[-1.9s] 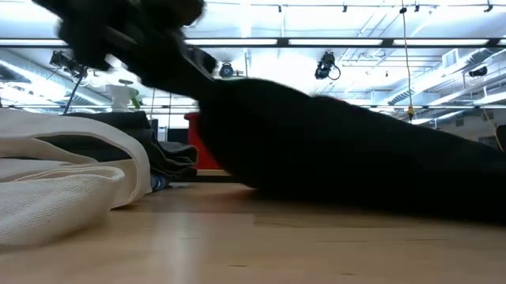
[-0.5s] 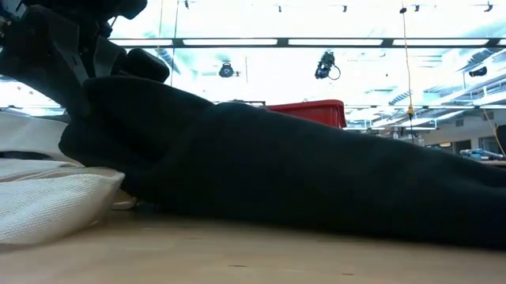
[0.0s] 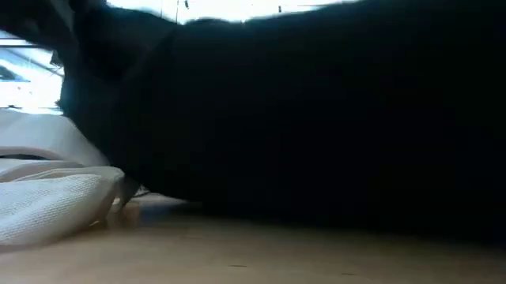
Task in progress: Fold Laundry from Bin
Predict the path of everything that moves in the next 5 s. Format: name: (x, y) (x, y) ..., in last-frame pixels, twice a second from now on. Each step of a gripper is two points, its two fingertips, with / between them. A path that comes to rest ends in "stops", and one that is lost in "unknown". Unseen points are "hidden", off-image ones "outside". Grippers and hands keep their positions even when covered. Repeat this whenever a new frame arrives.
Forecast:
black garment: (296, 118) (316, 110) (333, 134) (350, 157) (363, 175) (362, 174) (362, 176) (359, 184) (354, 184) stops
robot's left gripper: (85, 59)/(80, 57) (183, 6)/(180, 4) (224, 68)/(223, 67) (242, 136)/(242, 136) (249, 162)/(243, 163) (245, 99)/(229, 94) (269, 130)/(257, 138) (260, 185)/(252, 196) (251, 159)/(235, 167) (246, 123)/(226, 125) (238, 165)/(216, 169)
robot's right gripper: outside outside outside outside outside outside (490, 118)/(492, 116) outside outside outside (470, 149)/(474, 141)

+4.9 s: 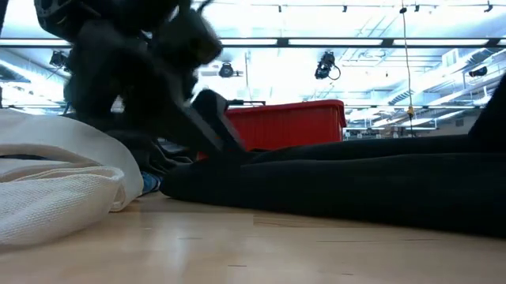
black garment: (352, 183) (363, 183) (391, 186) (407, 188) (407, 188) (407, 188) (407, 188) (411, 187) (367, 195) (340, 193) (336, 192)
robot's left gripper: (245, 154)/(221, 154) (239, 167)/(222, 182) (261, 143)/(263, 155) (270, 125)/(249, 130) (256, 149)/(231, 154) (253, 177)/(226, 189) (260, 124)/(228, 127) (319, 181)/(322, 197) (293, 194)/(268, 214) (276, 111)/(241, 122) (225, 133)/(178, 178)
robot's right gripper: (476, 140)/(479, 135) (460, 136)/(471, 127) (402, 133)/(415, 141) outside outside outside outside outside outside outside outside

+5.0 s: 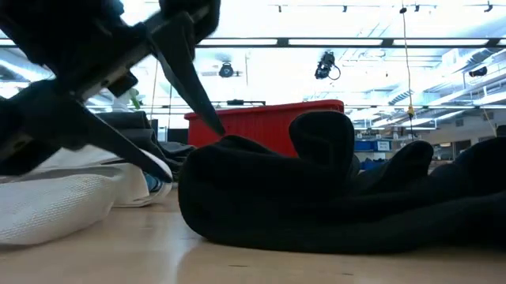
black garment: (336, 192) (336, 192) (334, 194) (326, 157) (321, 135) (324, 138) (346, 106) (361, 118) (366, 125) (364, 125) (333, 130)
robot's left gripper: (225, 133)/(178, 178) (240, 142)/(182, 191) (245, 188)/(205, 223) (123, 179)/(111, 183) (203, 70)/(197, 71) (202, 72)/(196, 72) (233, 3)/(231, 1) (264, 66)/(264, 65) (267, 92)/(266, 91) (272, 109)/(271, 109) (286, 97)/(287, 96)
robot's right gripper: outside outside outside (462, 38)/(456, 54) (300, 106)/(309, 99) (275, 195)/(281, 190) (302, 200)/(305, 199) (321, 206)/(319, 211) (344, 136)/(345, 141) (371, 137)/(370, 139) (355, 199)/(356, 198)

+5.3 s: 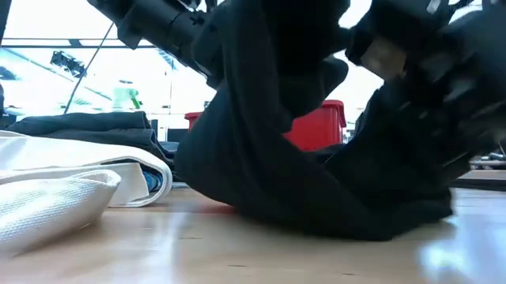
black garment: (293, 142) (296, 139) (273, 141) (244, 145) (219, 149) (214, 151) (215, 153) (215, 158) (217, 163) (217, 168) (217, 170)
robot's left gripper: (288, 101)/(288, 100) (284, 110)/(284, 109) (284, 110)/(284, 109) (291, 130)/(292, 130) (290, 146)/(292, 146) (291, 148)/(296, 151) (267, 75)/(249, 66) (266, 190)/(255, 204) (242, 60)/(212, 33) (199, 170)/(168, 176) (192, 119)/(148, 109)
robot's right gripper: (302, 197)/(303, 196) (365, 117)/(365, 118) (384, 192)/(385, 191) (330, 203)/(331, 202) (308, 187)/(310, 187) (309, 189)/(311, 189) (322, 198)/(323, 198) (319, 195)/(320, 194) (319, 101)/(320, 102) (245, 100)/(246, 102) (277, 148)/(277, 148)

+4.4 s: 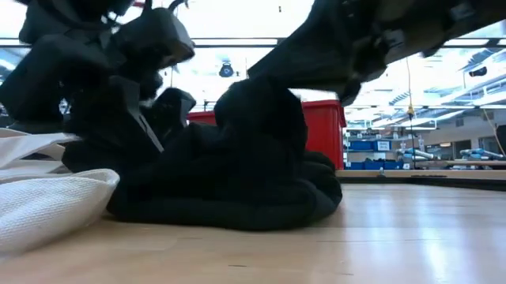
black garment: (217, 167) (217, 169) (217, 172) (217, 173) (217, 170) (217, 168) (217, 134) (214, 97) (194, 75) (153, 89) (113, 104)
robot's left gripper: (199, 167)/(169, 174) (195, 144)/(153, 144) (185, 105)/(131, 90) (213, 122)/(165, 118) (258, 145)/(226, 171) (241, 188)/(223, 216) (220, 123)/(218, 124) (219, 49)/(218, 49) (203, 29)/(203, 30) (157, 35)/(157, 36) (105, 124)/(100, 129)
robot's right gripper: (251, 81)/(252, 83) (272, 191)/(273, 191) (277, 76)/(273, 80) (274, 80)/(268, 67) (384, 82)/(374, 64) (396, 67)/(384, 60) (397, 64)/(383, 58) (394, 63)/(382, 58) (388, 59)/(379, 58) (376, 56)/(373, 59) (369, 56)/(367, 59)

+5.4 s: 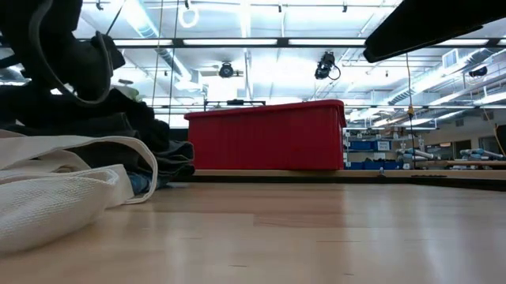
robot's left gripper: (102, 124)/(80, 140) (123, 59)/(105, 69) (194, 8)/(188, 4) (216, 56)/(219, 53) (205, 61)/(211, 64) (188, 73)/(193, 62) (207, 82)/(213, 71) (225, 89)/(231, 88) (221, 112)/(223, 117) (215, 121)/(216, 123) (227, 116)/(227, 116)
robot's right gripper: (366, 60)/(365, 63) (353, 54)/(361, 54) (282, 103)/(309, 96) (277, 70)/(296, 66) (259, 56)/(273, 61) (266, 42)/(273, 66) (279, 32)/(290, 56) (301, 59)/(315, 61) (298, 61)/(312, 64) (296, 60)/(309, 64) (295, 58)/(308, 63)

